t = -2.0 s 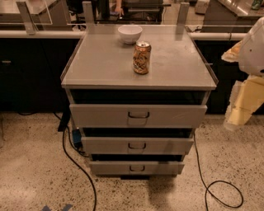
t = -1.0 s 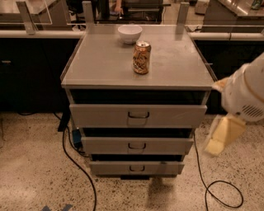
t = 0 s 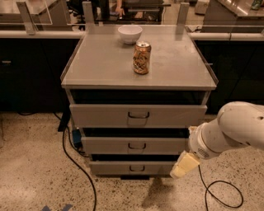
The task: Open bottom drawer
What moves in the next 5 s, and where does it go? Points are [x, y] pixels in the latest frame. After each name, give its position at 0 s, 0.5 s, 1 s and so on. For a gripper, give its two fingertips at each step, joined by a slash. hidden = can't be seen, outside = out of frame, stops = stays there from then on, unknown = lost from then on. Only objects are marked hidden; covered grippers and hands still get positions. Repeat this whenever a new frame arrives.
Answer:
white robot gripper with yellow fingers: [172, 176]/[189, 128] [173, 180]/[189, 132] [174, 190]/[189, 142] [171, 198]/[188, 157] [168, 201]/[187, 161] [164, 200]/[183, 161] [153, 196]/[170, 159] [147, 202]/[164, 167] [139, 205]/[156, 171] [132, 201]/[151, 172] [132, 200]/[151, 170]

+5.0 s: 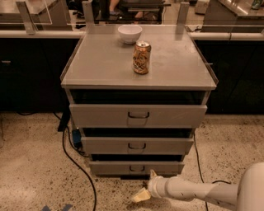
white robot gripper with yellow fingers: [132, 200]/[151, 170] [136, 205]/[153, 172] [137, 207]/[153, 173] [138, 200]/[156, 169] [140, 190]/[158, 163] [141, 185]/[159, 158] [141, 176]/[160, 155] [141, 176]/[160, 155] [140, 176]/[159, 155] [139, 177]/[158, 156] [137, 180]/[157, 158]

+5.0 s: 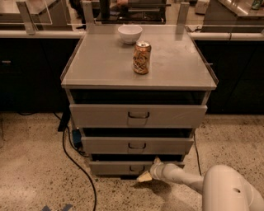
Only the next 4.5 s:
gray drawer with black handle: [137, 167] [136, 171] [136, 171] [136, 173] [136, 175] [136, 177] [135, 179] [135, 181] [135, 183] [135, 185]
white robot gripper with yellow fingers: [137, 180]/[157, 158] [137, 186]/[156, 163] [137, 189]/[156, 164] [138, 192]/[158, 168] [140, 196]/[160, 171] [141, 199]/[161, 175] [142, 203]/[161, 179] [142, 206]/[161, 182] [144, 208]/[162, 187] [145, 209]/[163, 192]

